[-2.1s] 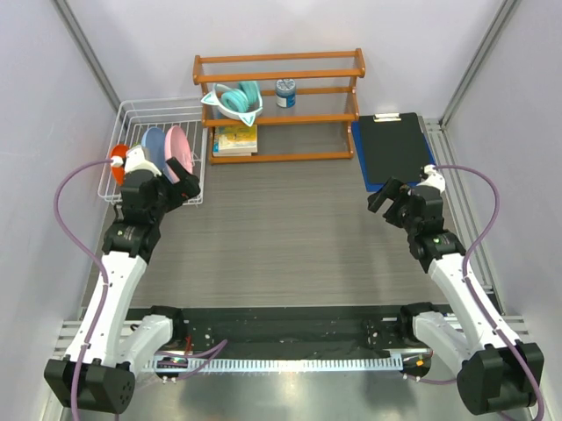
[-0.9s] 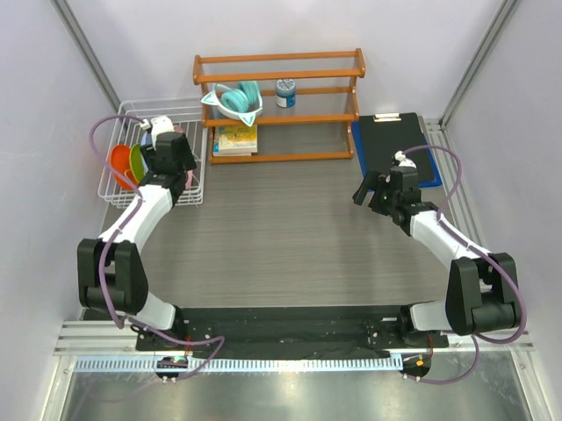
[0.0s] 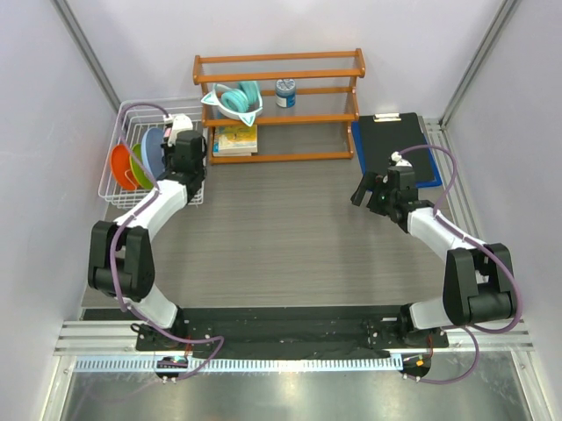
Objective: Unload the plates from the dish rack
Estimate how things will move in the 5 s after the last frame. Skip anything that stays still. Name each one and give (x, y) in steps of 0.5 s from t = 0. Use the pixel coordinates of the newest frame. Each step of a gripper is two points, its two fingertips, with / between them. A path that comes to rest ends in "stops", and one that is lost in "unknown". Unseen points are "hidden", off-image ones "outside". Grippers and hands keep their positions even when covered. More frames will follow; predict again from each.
pink plate: (177, 153) (178, 146) (213, 146) (264, 183) (283, 194) (297, 205) (310, 215) (320, 213) stops
robot's left gripper: (167, 158)/(168, 158) (170, 151)/(171, 151) (175, 151)/(176, 151) (233, 186)/(234, 186) (253, 200)/(253, 200) (221, 201)/(249, 196) (174, 186)/(208, 178) (145, 182)/(176, 171) (137, 168)/(163, 157) (144, 167)/(151, 164) (143, 169)/(143, 169)
robot's right gripper: (353, 198)/(378, 207) (354, 195)/(380, 204) (343, 193)/(367, 200) (307, 199)/(329, 201) (304, 203)/(314, 205) (321, 211)/(323, 211) (338, 219)/(340, 220) (345, 223)/(363, 229) (349, 213)/(369, 218) (348, 215)/(368, 220) (347, 217)/(367, 222)

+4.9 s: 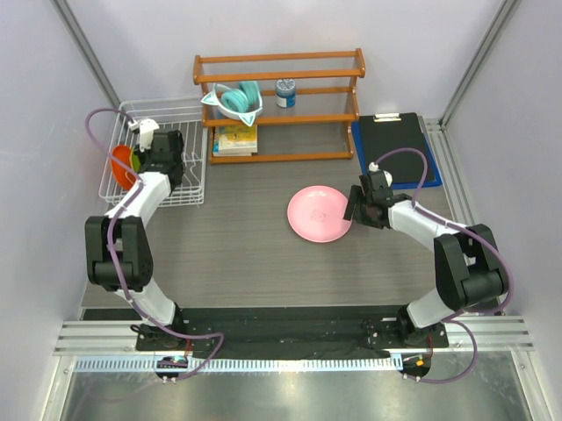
blue plate: hidden (160, 156) (156, 153) (195, 156) (257, 189) (275, 203) (299, 199) (315, 204) (317, 210) stops
robot's left gripper: (143, 169)/(144, 169) (150, 167)/(150, 167) (141, 164)/(141, 164) (171, 171)/(171, 170) (235, 203)/(236, 203) (250, 214)/(250, 214) (226, 214)/(253, 207) (174, 198)/(206, 187) (165, 199)/(199, 188) (163, 196)/(196, 185) (124, 189)/(153, 173)
robot's right gripper: (347, 217)/(367, 222) (347, 215)/(367, 220) (349, 211)/(370, 217) (340, 206)/(360, 211) (310, 204)/(327, 206) (304, 214)/(311, 215) (324, 211)/(325, 211) (342, 215)/(344, 216) (339, 220)/(343, 222) (338, 210)/(353, 215) (345, 206)/(361, 211)

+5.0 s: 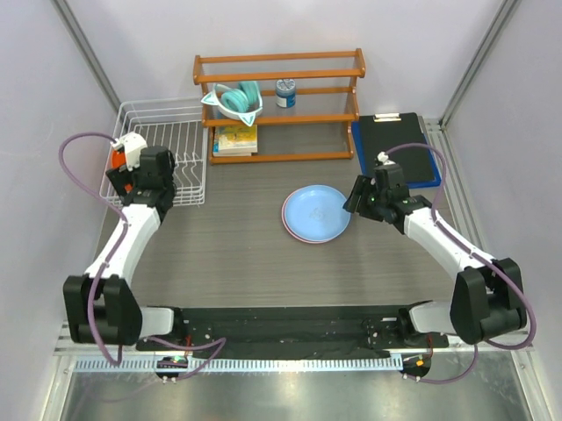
green plate: hidden hidden (145, 167) hidden hidden hidden (220, 172) (242, 185) (269, 209) (273, 210) (293, 208)
robot's left gripper: (122, 189)/(151, 173) (118, 174)/(144, 158) (127, 173)/(139, 166) (137, 176)/(138, 176) (134, 172)/(134, 172) (128, 163)/(128, 163) (182, 175)/(182, 175) (232, 200)/(232, 200) (252, 221)/(252, 221) (253, 221)/(255, 221) (227, 215)/(244, 212)
robot's right gripper: (345, 206)/(361, 212) (338, 214)/(354, 219) (333, 213)/(348, 217) (332, 213)/(347, 218) (332, 213)/(347, 217) (334, 205)/(349, 209) (322, 201)/(336, 204) (297, 209)/(309, 210) (290, 206)/(302, 208) (292, 210)/(292, 210) (326, 203)/(327, 203)

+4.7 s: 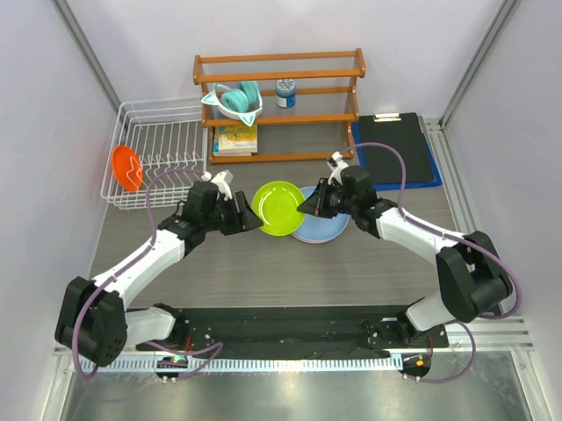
green plate: (278, 208) (307, 208) stops
orange plate: (127, 168) (127, 168) (127, 168) hidden hidden (127, 168) (127, 168) (129, 168) hidden hidden (121, 151)
robot's left gripper: (249, 225)/(262, 222) (196, 204)/(217, 198) (158, 193)/(190, 179) (119, 189)/(146, 170) (113, 183)/(137, 164) (114, 182)/(130, 167) (110, 170)/(125, 157) (112, 172)/(121, 164) (115, 170)/(118, 168) (122, 172)/(124, 171) (111, 164)/(112, 163)
robot's right gripper: (301, 208)/(301, 208) (333, 207)/(334, 207) (330, 214)/(340, 218) (335, 198)/(348, 202) (330, 204)/(344, 208) (324, 208)/(337, 211) (321, 207)/(333, 210) stops

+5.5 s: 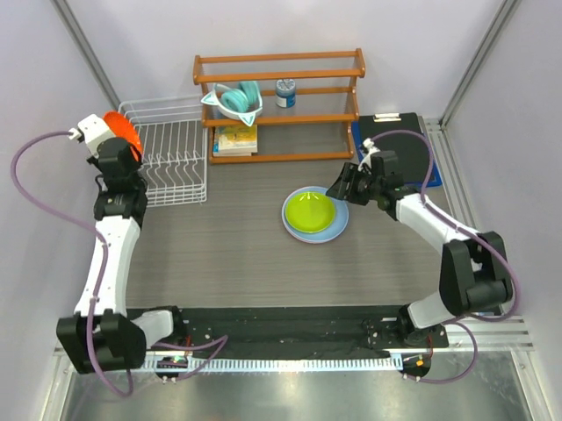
orange plate: (122, 137) (176, 166) (233, 196) (253, 208) (258, 210) (275, 204) (300, 202) (312, 204) (311, 208) stops
robot's left gripper: (115, 156)/(116, 155) (172, 186)/(173, 185) (219, 208)/(219, 208) (238, 217)/(239, 217) (240, 220)/(241, 219) (235, 215)/(244, 214) (199, 213)/(222, 207) (181, 213)/(208, 204) (179, 216)/(208, 205) (180, 218)/(210, 207) (180, 206)/(211, 194)
robot's right gripper: (327, 193)/(340, 197) (309, 199)/(323, 200) (280, 212)/(293, 212) (269, 211)/(282, 210) (275, 212)/(275, 212) (294, 204)/(294, 204) (324, 203)/(325, 203) (329, 214)/(330, 214) (319, 209)/(330, 213) (330, 198)/(355, 203) (359, 203)/(389, 209)

